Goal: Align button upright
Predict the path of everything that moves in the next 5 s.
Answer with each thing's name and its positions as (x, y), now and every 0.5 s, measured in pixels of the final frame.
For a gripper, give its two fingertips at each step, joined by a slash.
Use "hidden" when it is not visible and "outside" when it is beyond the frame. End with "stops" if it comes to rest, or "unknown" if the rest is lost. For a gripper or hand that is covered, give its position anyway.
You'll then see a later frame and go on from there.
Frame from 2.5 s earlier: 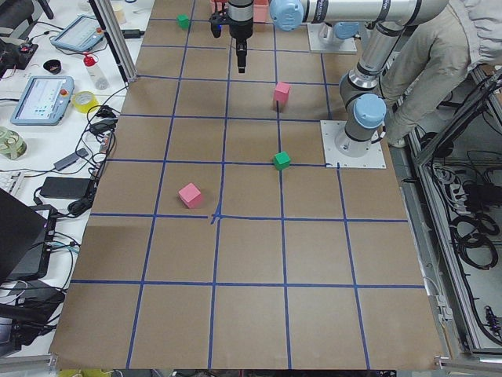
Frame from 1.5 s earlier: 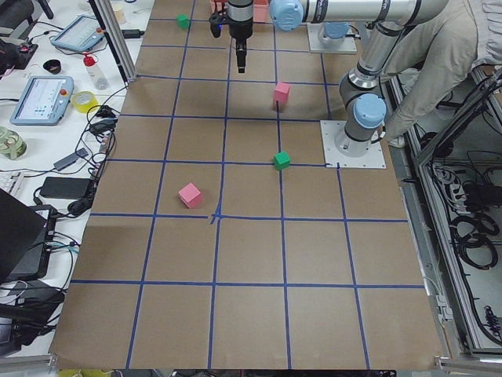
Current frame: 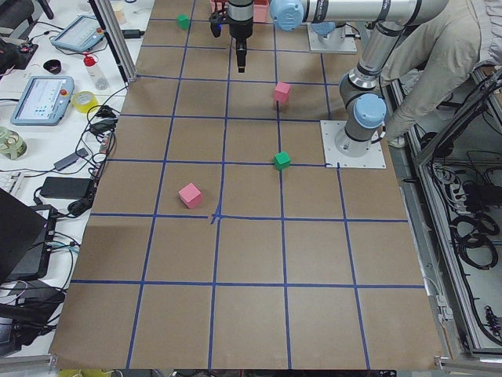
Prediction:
robot's right gripper: (236, 9)/(236, 0) (238, 11)/(238, 3) (239, 11)/(239, 3) (240, 10)/(240, 6) (241, 9)/(241, 6) (240, 6)/(240, 4) outside outside (234, 5)/(233, 1) (235, 8)/(235, 1) (235, 10)/(235, 2)

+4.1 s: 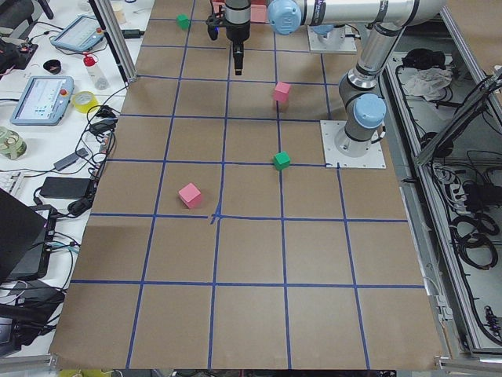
robot's right gripper: (234, 6)/(234, 1) (235, 9)/(235, 2) (235, 9)/(235, 3) (235, 10)/(235, 3) (236, 11)/(236, 4) (237, 13)/(237, 6) (237, 13)/(238, 6) (238, 13)/(238, 8) (238, 12)/(238, 9) (236, 4)/(236, 0) outside

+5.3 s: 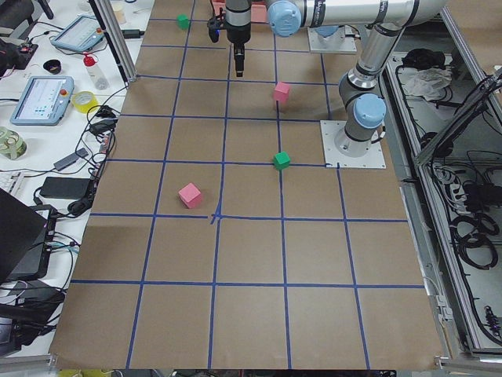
yellow-capped push button: hidden hidden hidden (225, 62) (227, 72) (229, 82) stops
robot's left gripper: (240, 78)/(239, 61) (240, 78)/(239, 61) (240, 78)/(239, 61) (240, 78)/(239, 61) (240, 77)/(239, 61) (242, 77)/(241, 61) (246, 84)/(245, 69) (246, 86)/(246, 71) (244, 84)/(244, 69) (240, 85)/(241, 70) (236, 83)/(237, 69)
robot's right gripper: outside (221, 11)/(220, 6) (221, 42)/(222, 37) (221, 72)/(223, 67) (225, 84)/(227, 79) (227, 86)/(229, 81) (227, 86)/(229, 81) (225, 80)/(228, 70) (223, 40)/(225, 30) outside outside

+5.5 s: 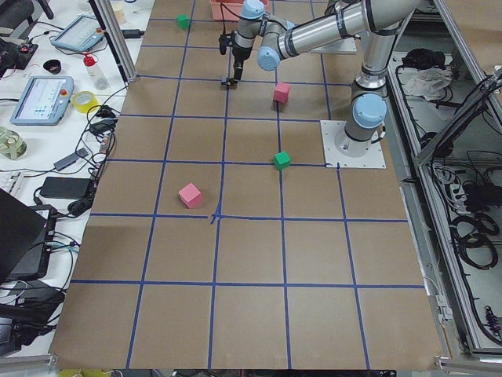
yellow-capped push button: (229, 82) (229, 82) (229, 82) (229, 82) (229, 80) (229, 78) (228, 73) (227, 67) hidden hidden hidden
robot's left gripper: (235, 84)/(235, 70) (232, 84)/(232, 69) (231, 84)/(231, 69) (231, 85)/(231, 70) (231, 88)/(231, 75) (232, 86)/(232, 81) (230, 78)/(230, 73) (231, 71)/(229, 66) (231, 70)/(226, 66) (237, 68)/(231, 65) (244, 71)/(238, 69)

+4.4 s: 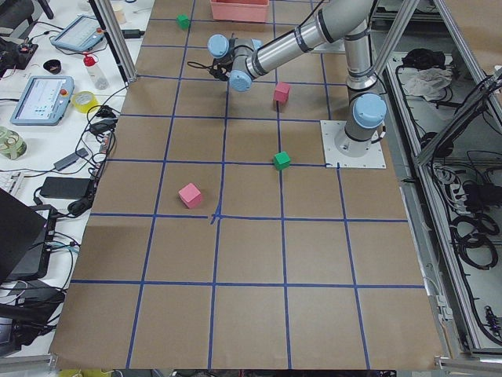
robot's left gripper: (236, 69)/(230, 66) (243, 70)/(237, 68) (246, 73)/(240, 72) (246, 74)/(240, 72) (247, 74)/(241, 73) (249, 76)/(238, 74) (245, 82)/(228, 77) (233, 84)/(216, 76) (218, 86)/(206, 71) (215, 83)/(211, 67) (214, 75)/(215, 58)

